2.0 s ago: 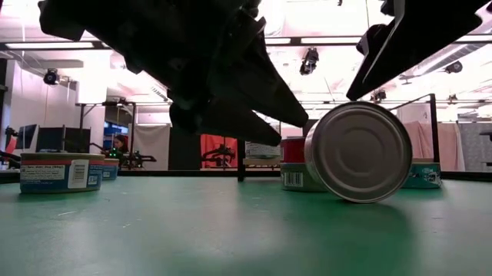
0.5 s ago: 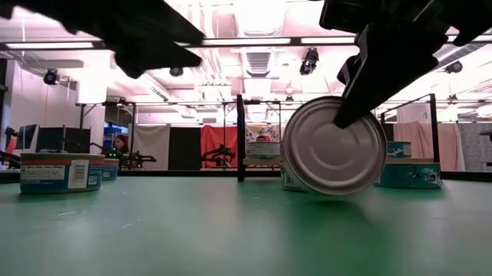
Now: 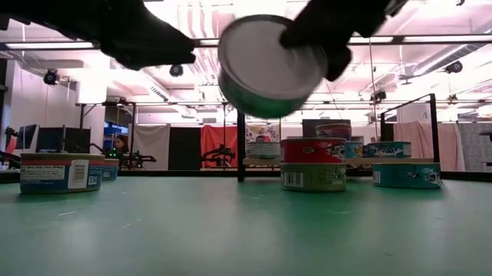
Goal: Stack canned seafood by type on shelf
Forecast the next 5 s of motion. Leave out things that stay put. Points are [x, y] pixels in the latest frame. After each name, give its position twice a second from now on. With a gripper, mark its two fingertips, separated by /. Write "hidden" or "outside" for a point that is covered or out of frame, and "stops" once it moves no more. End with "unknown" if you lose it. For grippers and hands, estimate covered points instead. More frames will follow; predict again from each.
green and white labeled can: [271, 67] [252, 25] [273, 31] [283, 28] [282, 27] [280, 29] [277, 32] [268, 37] [252, 48] [253, 49] [260, 52]
robot's left gripper: [194, 58]/[193, 46] [195, 40]/[194, 43] [208, 26]/[212, 38] [247, 19]/[247, 44] [255, 6]/[254, 33] [262, 6]/[258, 35] [274, 18]/[272, 36] [260, 23]/[260, 37] [236, 32]/[238, 40] [242, 34]/[244, 39] [243, 33]/[244, 38]
robot's right gripper: [282, 45]/[279, 62] [267, 21]/[265, 41] [297, 42]/[297, 60] [292, 27]/[292, 45] [291, 30]/[291, 47] [287, 38]/[288, 54] [287, 35]/[289, 58] [297, 5]/[295, 51] [319, 9]/[308, 41] [292, 29]/[284, 30] [268, 47]/[261, 42]

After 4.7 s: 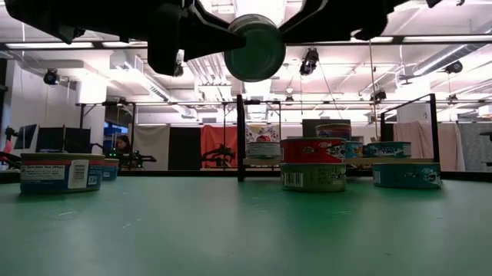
green and white labeled can: [254, 48] [264, 55] [273, 62] [278, 74] [276, 93] [273, 113] [272, 123] stops
robot's left gripper: [242, 34]/[244, 39] [242, 37]/[243, 43] [235, 46]/[238, 56] [204, 27]/[210, 26] [191, 31]/[196, 26] [191, 31]/[196, 27] stops
robot's right gripper: [281, 40]/[273, 37] [266, 52]/[261, 48] [273, 54]/[269, 49] [288, 75]/[285, 67] [287, 94]/[285, 87] [280, 115]/[277, 107] [280, 124]/[276, 116] [278, 129]/[275, 121] [279, 131]/[274, 120] [274, 126]/[269, 112] [274, 127]/[270, 112]

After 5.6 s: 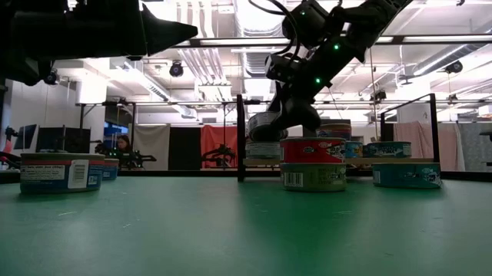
robot's left gripper: [192, 34]/[197, 31] [192, 34]/[197, 31] [192, 34]/[197, 31] [192, 34]/[197, 31] [191, 41]/[197, 37] [197, 37]/[198, 26] [228, 62]/[234, 54] [227, 68]/[233, 56] [230, 63]/[232, 46] [244, 67]/[249, 52] [268, 83]/[278, 69]
robot's right gripper: [269, 130]/[267, 117] [268, 131]/[269, 117] [268, 131]/[269, 116] [276, 96]/[278, 90] [299, 58]/[298, 63] [343, 33]/[331, 47] [416, 49]/[396, 64] [471, 84]/[462, 89] [426, 83]/[426, 83] [409, 89]/[409, 89] [390, 93]/[390, 94]

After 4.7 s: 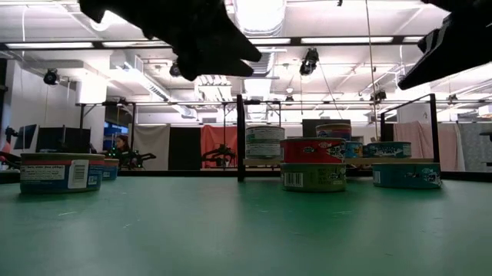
robot's left gripper: [252, 71]/[257, 58] [268, 95]/[281, 80] [215, 139]/[226, 126] [130, 122]/[138, 113] outside outside outside outside outside outside outside
robot's right gripper: [402, 87]/[402, 87] [383, 95]/[383, 95] [381, 96]/[381, 96] [378, 96]/[378, 96] [372, 97]/[372, 97] [362, 63]/[362, 64] [360, 5]/[360, 6] [365, 16]/[365, 17] [365, 19]/[365, 19] [367, 25]/[367, 25] [368, 21]/[368, 22]

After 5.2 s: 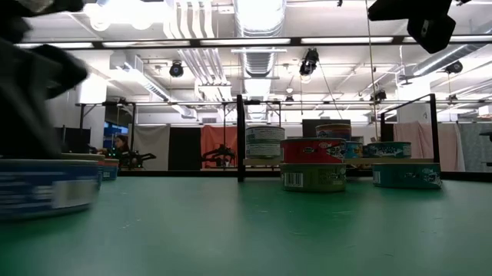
blue tuna can: [29, 189] [51, 188] [73, 187] [82, 186] [68, 168] [66, 163] [69, 165] [67, 163] [66, 163] [64, 157] [127, 132]
robot's left gripper: [44, 173]/[44, 173] [188, 135]/[187, 135] [23, 118]/[23, 118] [37, 144]/[37, 144] [23, 165]/[23, 165] [10, 163]/[10, 163] [11, 162]/[11, 162] [7, 166]/[6, 166] [7, 166]/[7, 167] [14, 164]/[14, 164] [9, 107]/[9, 107]
robot's right gripper: [370, 16]/[370, 16] [343, 6]/[343, 7] [302, 29]/[302, 30] [229, 86]/[229, 86] [187, 98]/[189, 100] [134, 85]/[164, 113] [99, 110]/[152, 154] [87, 112]/[140, 160] [79, 124]/[130, 166] [89, 133]/[118, 157] [147, 122]/[162, 134]

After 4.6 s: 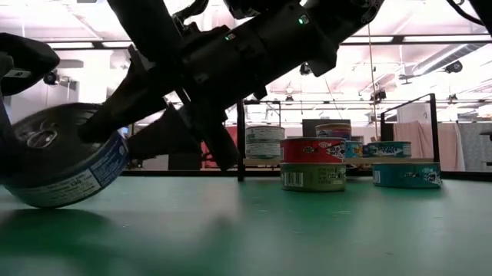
blue tuna can: [63, 156] [143, 126] [262, 41] [343, 37] [353, 33] [347, 26] [341, 18] [328, 15] [324, 19] [322, 18] [314, 26]
robot's left gripper: [14, 163]/[14, 163] [18, 85]/[17, 85] outside [235, 60]/[235, 60] [291, 37]/[291, 36] [296, 25]/[296, 9] [306, 30]/[307, 8] [311, 24]/[310, 1] [311, 18]/[310, 2] [310, 11]/outside [304, 27]/[302, 10]
robot's right gripper: [93, 136]/[113, 152] [170, 98]/[182, 111] [281, 12]/[285, 23] [353, 38]/[354, 48] [384, 43]/[384, 54] [367, 29]/[367, 37] [352, 12]/[352, 20] [339, 8]/[340, 16] [334, 10]/[335, 17] [333, 7]/[334, 16] outside

